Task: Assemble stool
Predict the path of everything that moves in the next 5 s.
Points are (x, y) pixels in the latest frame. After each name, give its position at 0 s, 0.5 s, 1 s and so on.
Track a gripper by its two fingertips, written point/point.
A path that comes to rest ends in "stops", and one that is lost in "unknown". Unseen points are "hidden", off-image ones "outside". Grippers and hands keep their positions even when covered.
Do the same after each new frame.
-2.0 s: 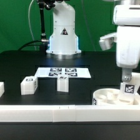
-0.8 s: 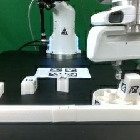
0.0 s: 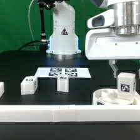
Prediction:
gripper: (121, 77)/(136, 77) (123, 76)/(135, 78) (127, 76)/(134, 78) (126, 70)/(139, 74) (124, 67)/outside (122, 68)/outside (119, 71)/outside (119, 72)/outside (126, 77)/(138, 71) (129, 78)/(132, 72) (135, 80)/(129, 74)

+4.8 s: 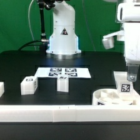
white stool leg: (124, 87) (124, 87) (124, 87) (124, 87) (125, 87) (126, 87) (126, 87) (126, 87) (127, 88) (129, 88) (131, 88)
gripper: (132, 79)/(130, 73) (135, 81)/(125, 76) (131, 81)/(125, 77) (129, 81)/(126, 77) (126, 80)/(132, 78) (124, 79)/(133, 78) (123, 78)/(137, 78) (122, 78)/(137, 79) (122, 78)/(136, 80) (126, 78)/(135, 80) (130, 78)/(135, 80)

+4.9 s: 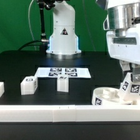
white stool leg: (131, 88) (131, 89) (126, 87) (120, 85) stops
round white stool seat: (113, 99) (111, 93) (108, 92) (105, 96) stops
gripper: (129, 78)/(135, 80) (136, 78)/(138, 80) (139, 77)/(139, 81) (138, 64)/outside (125, 62)/(135, 61) (116, 60)/(130, 58) (99, 59)/(114, 56) (93, 61)/(116, 58) (83, 64)/(112, 61) (51, 73)/(78, 73) (47, 74)/(73, 74)

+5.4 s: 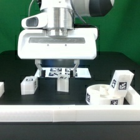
white stool leg: (63, 83) (63, 83) (63, 83) (63, 83) (63, 83) (63, 83) (66, 77) (71, 67) (75, 64) (81, 62) (88, 63)
gripper: (45, 76)/(69, 77) (49, 78)/(73, 77) (52, 76)/(74, 77) (52, 78)/(73, 79) (52, 80)/(73, 81) (54, 83)/(70, 84) (57, 82)/(67, 83) (68, 59)/(79, 60) (68, 61)/(80, 62) (74, 59)/(87, 58) (81, 56)/(95, 55)

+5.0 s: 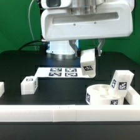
white stool leg: (88, 63) (89, 69) (93, 70) (100, 70) (101, 72) (102, 73) (101, 74) (99, 76) (97, 78) (96, 79) (97, 79)
gripper: (81, 56)/(95, 55) (82, 58)/(96, 58) (88, 58)/(102, 57) (94, 58)/(107, 58) (91, 61)/(104, 61) (99, 61)/(111, 62) (94, 62)/(105, 63) (91, 64)/(103, 65) (92, 67)/(103, 68) (89, 67)/(106, 69) (85, 58)/(109, 58)

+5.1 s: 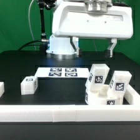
gripper: (82, 56)/(106, 57) (81, 57)/(105, 56) (85, 57)/(110, 55) (91, 62)/(111, 58) (93, 65)/(104, 60) (95, 69)/(96, 62) (99, 72)/(90, 64) (97, 71)/(92, 66) (95, 70)/(92, 67) (90, 70)/(94, 67) (88, 69)/(99, 68)

